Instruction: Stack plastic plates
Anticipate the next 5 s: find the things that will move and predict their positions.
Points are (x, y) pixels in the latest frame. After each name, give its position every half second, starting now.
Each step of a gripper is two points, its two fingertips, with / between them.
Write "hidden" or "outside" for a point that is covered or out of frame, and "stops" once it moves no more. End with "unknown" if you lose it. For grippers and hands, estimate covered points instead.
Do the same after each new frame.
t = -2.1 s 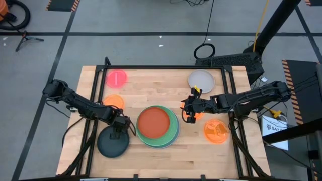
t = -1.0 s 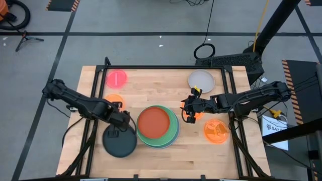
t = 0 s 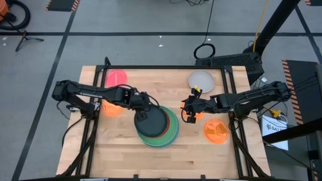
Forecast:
light grey plate: (201, 81) (201, 81) (201, 81) (201, 81) (201, 81) (201, 81) (202, 81) (202, 80) (202, 80) (200, 76) (176, 86)
robot's left gripper: (144, 105)/(144, 105) (145, 105)/(146, 107) (147, 106)/(148, 108) (147, 115)/(147, 117) (139, 106)/(140, 108) (139, 101)/(139, 103) stops
robot's right gripper: (180, 107)/(182, 102) (181, 107)/(182, 102) (181, 107)/(182, 102) (183, 103)/(186, 99) (186, 90)/(190, 88) (183, 84)/(187, 82) (189, 88)/(193, 86) (190, 87)/(194, 85) (191, 86)/(192, 86) (190, 86)/(190, 86) (173, 100)/(173, 99)

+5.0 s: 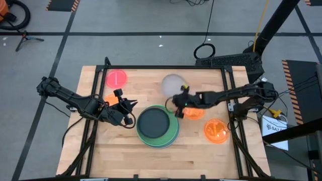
light grey plate: (174, 86) (160, 108) (153, 120) stops
translucent orange plate: (193, 109) (193, 109) (193, 109) (193, 109) (193, 109) (193, 109) (193, 109) (193, 109) (192, 108) (187, 110) (176, 114)
robot's right gripper: (172, 101)/(172, 101) (161, 126)/(161, 126) (161, 133)/(160, 132) (163, 130)/(162, 128) (178, 122)/(178, 119) (188, 122)/(188, 119) (192, 122)/(193, 117) (192, 121)/(193, 116) (191, 118)/(191, 118) (187, 115)/(187, 115) (171, 120)/(171, 120)

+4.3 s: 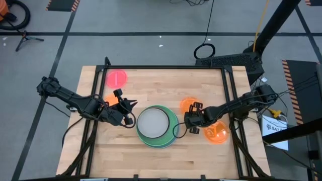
translucent orange plate: (192, 108) (180, 112) (169, 117) (157, 121) (152, 122) stops
robot's right gripper: (189, 117)/(189, 117) (177, 116)/(177, 116) (165, 129)/(165, 129) (162, 132)/(162, 132) (162, 134)/(161, 131) (166, 129)/(166, 126) (171, 125)/(170, 122) (180, 102)/(181, 100) (197, 115)/(198, 113) (206, 121)/(206, 120) (205, 129)/(206, 127)

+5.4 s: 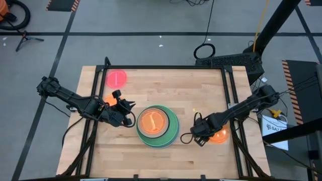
translucent orange plate: (216, 131) (216, 130) (216, 129) (212, 125) (187, 109) (156, 119) (155, 119) (154, 120) stops
robot's left gripper: (135, 102)/(136, 103) (135, 102)/(136, 104) (135, 102)/(136, 104) (135, 102)/(136, 104) (135, 102)/(136, 104) (135, 102)/(136, 104) (135, 102)/(136, 104) (135, 102)/(136, 104) (135, 102)/(136, 104) (124, 101)/(125, 102) (120, 98)/(121, 99)
robot's right gripper: (205, 138)/(208, 135) (206, 136)/(209, 133) (207, 135)/(208, 133) (207, 132)/(207, 132) (190, 118)/(190, 118) (169, 125)/(169, 125) (167, 127)/(167, 127) (165, 129)/(164, 127) (167, 127)/(166, 124) (173, 113)/(173, 110) (180, 104)/(180, 101)

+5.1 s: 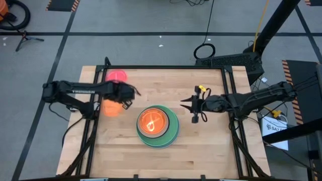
translucent pink plate: (116, 79) (116, 79) (116, 79) (116, 79) (116, 79) (116, 79) (115, 79) (116, 78) (122, 80) (136, 100) (150, 120)
robot's left gripper: (120, 96)/(121, 97) (123, 86)/(124, 87) (123, 83)/(124, 84) (121, 78)/(125, 81) (122, 80)/(125, 83) (124, 81)/(127, 84) (124, 81)/(126, 82) (125, 82)/(125, 82) (126, 85)/(126, 85) (140, 109)/(140, 109) (150, 135)/(150, 135)

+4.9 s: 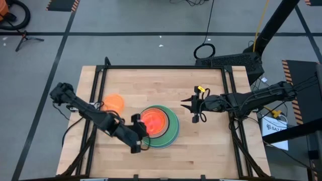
robot's left gripper: (149, 134)/(149, 134) (151, 133)/(151, 133) (152, 129)/(152, 131) (138, 123)/(138, 125) (129, 116)/(129, 118) (120, 115)/(121, 117) (122, 112)/(122, 114) (120, 108)/(122, 109) (118, 106)/(122, 110) (118, 108)/(122, 112) (119, 109)/(123, 112)

